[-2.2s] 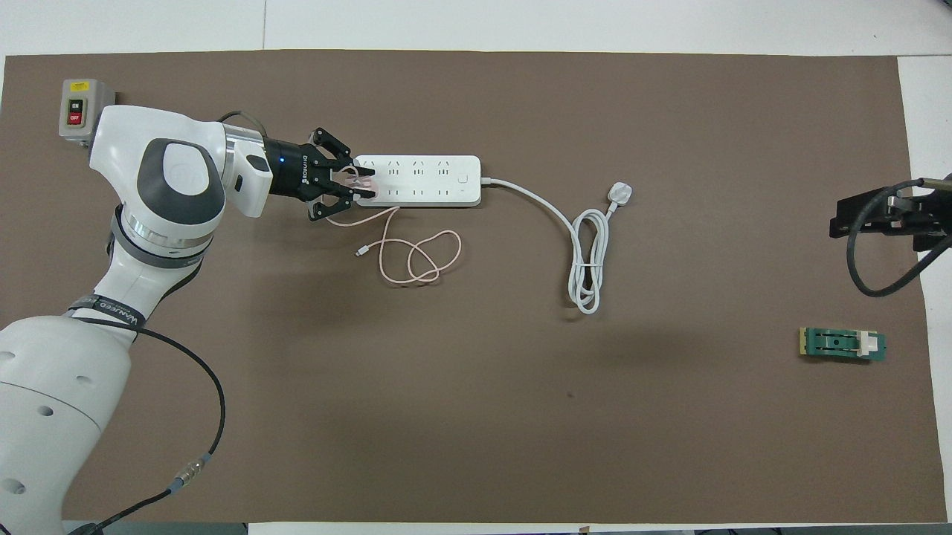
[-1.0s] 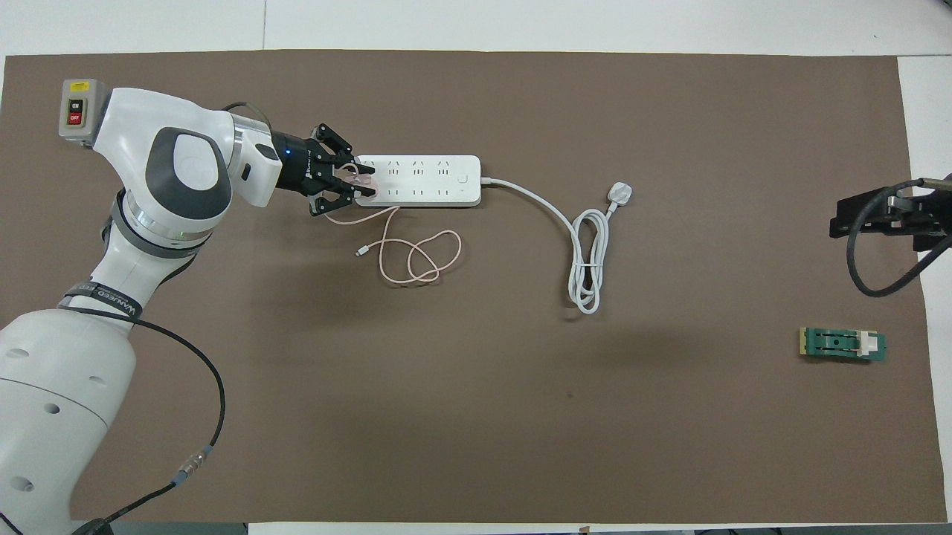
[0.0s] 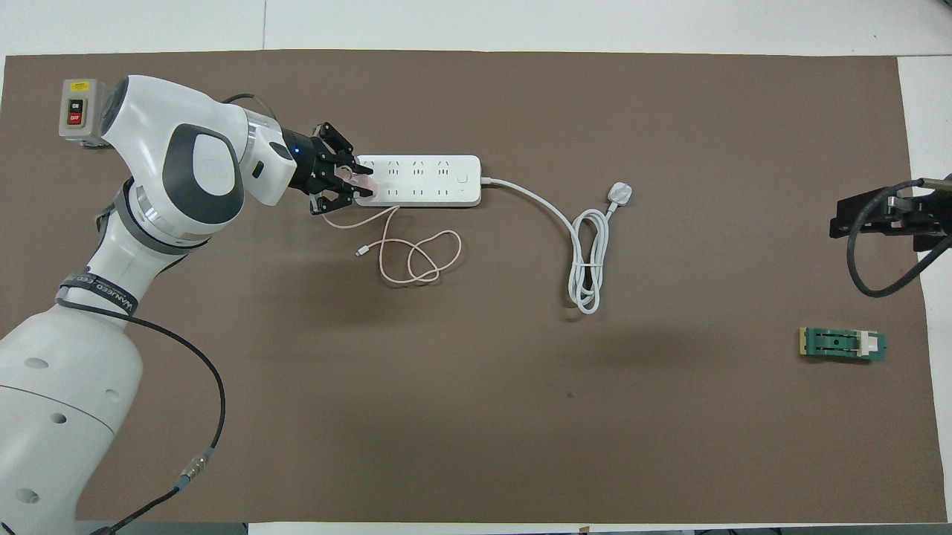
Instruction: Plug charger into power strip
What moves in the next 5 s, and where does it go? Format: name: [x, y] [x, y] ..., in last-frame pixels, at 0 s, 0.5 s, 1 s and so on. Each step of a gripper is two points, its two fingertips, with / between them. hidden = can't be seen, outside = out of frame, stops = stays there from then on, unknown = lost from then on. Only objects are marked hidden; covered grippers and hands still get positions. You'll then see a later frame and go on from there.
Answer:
robot's left gripper: [367, 190]/[368, 172] [369, 191]/[370, 173] [372, 193]/[374, 175] [372, 194]/[374, 175] [360, 194]/[354, 144] [363, 201]/[332, 158] [218, 235]/[167, 224] [141, 228]/[67, 246] [123, 243]/[47, 264] [122, 245]/[46, 264] [114, 246]/[39, 258]

